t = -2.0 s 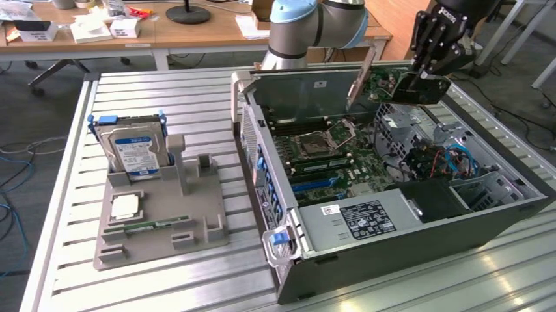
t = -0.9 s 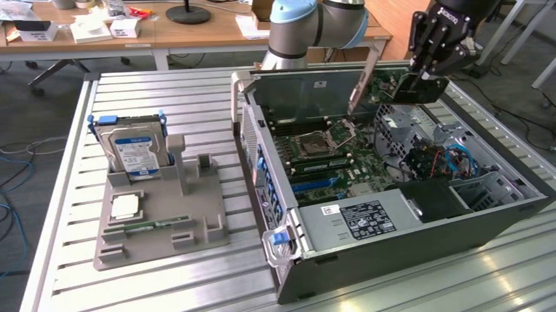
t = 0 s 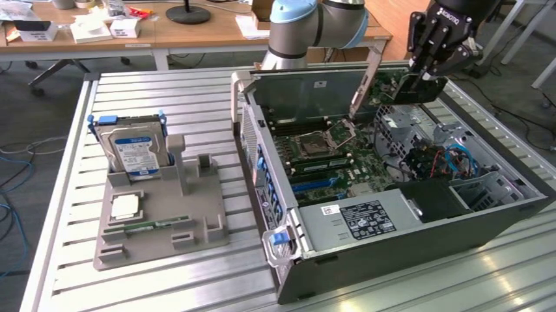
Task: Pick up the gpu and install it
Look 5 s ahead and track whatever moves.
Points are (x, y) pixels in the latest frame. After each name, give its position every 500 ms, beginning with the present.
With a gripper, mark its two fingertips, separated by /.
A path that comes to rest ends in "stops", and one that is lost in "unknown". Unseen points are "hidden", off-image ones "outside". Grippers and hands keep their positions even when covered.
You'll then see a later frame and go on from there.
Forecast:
graphics card: (400, 86) (400, 86) (400, 86) (398, 88) (397, 89) (395, 90) (393, 91) (392, 92) (391, 93) (389, 93) (387, 95)
gripper: (411, 80)/(417, 86) (411, 80)/(417, 86) (412, 80)/(418, 86) (413, 80)/(418, 86) (411, 81)/(417, 87) (406, 82)/(412, 88) (403, 83)/(409, 89) (401, 84)/(406, 91) stops

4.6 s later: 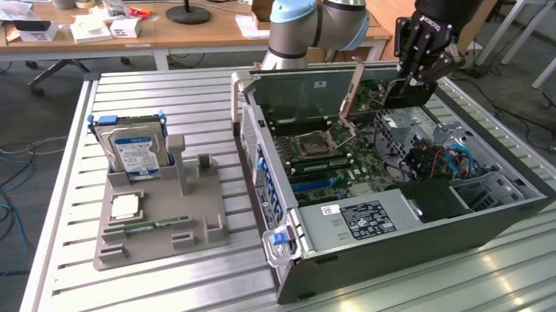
graphics card: (389, 94) (386, 96) (384, 98) (381, 100) (378, 101) (376, 105) (373, 109) (370, 113) (368, 116) (366, 119) (365, 122)
gripper: (400, 85)/(405, 91) (399, 86)/(404, 92) (397, 86)/(402, 92) (393, 89)/(398, 95) (389, 93)/(394, 100) (386, 98)/(391, 104) (383, 102)/(387, 109) (381, 106)/(385, 112) (378, 109)/(383, 116) (377, 112)/(381, 119) (375, 115)/(380, 122)

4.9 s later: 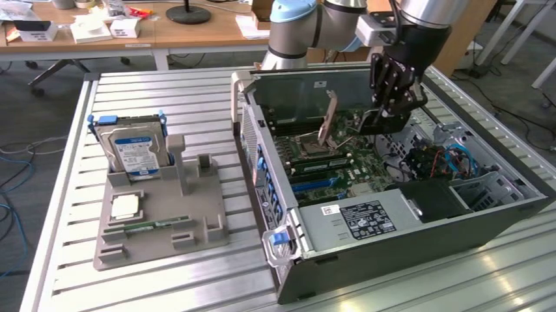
graphics card: (365, 121) (364, 124) (362, 126) (361, 127) (360, 129) (359, 131) (357, 133) (353, 136) (350, 137) stops
gripper: (376, 115)/(380, 121) (375, 117)/(379, 124) (374, 119)/(377, 126) (372, 121)/(376, 127) (371, 123)/(375, 129) (370, 125)/(374, 131) (369, 127)/(373, 133) (363, 130)/(367, 136) stops

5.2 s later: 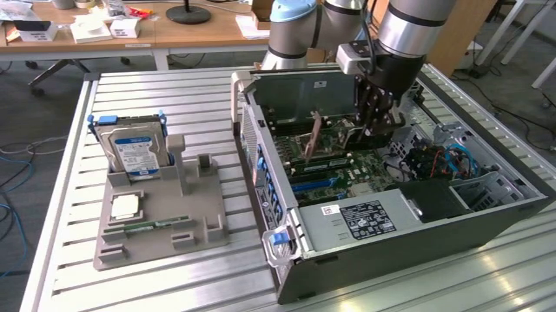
graphics card: (347, 140) (346, 141) (345, 142) (344, 144) (342, 145) (340, 147) (338, 149) (337, 151) stops
gripper: (360, 132)/(364, 139) (359, 133)/(363, 140) (358, 135)/(362, 141) (356, 136)/(360, 143) (353, 137)/(357, 144) (351, 139)/(355, 146) (350, 142)/(353, 149) (348, 144)/(352, 150) stops

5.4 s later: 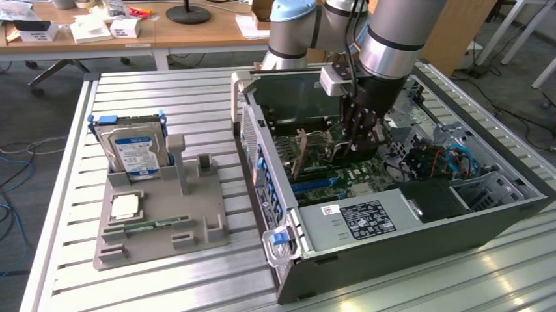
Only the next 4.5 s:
graphics card: (335, 154) (335, 155) (335, 157) (332, 157) (329, 158) (327, 159) stops
gripper: (347, 146)/(351, 153) (346, 148)/(350, 155) (346, 149)/(349, 156) (343, 150)/(347, 156) (340, 150)/(343, 157) (337, 151)/(341, 157) (337, 152)/(340, 158) stops

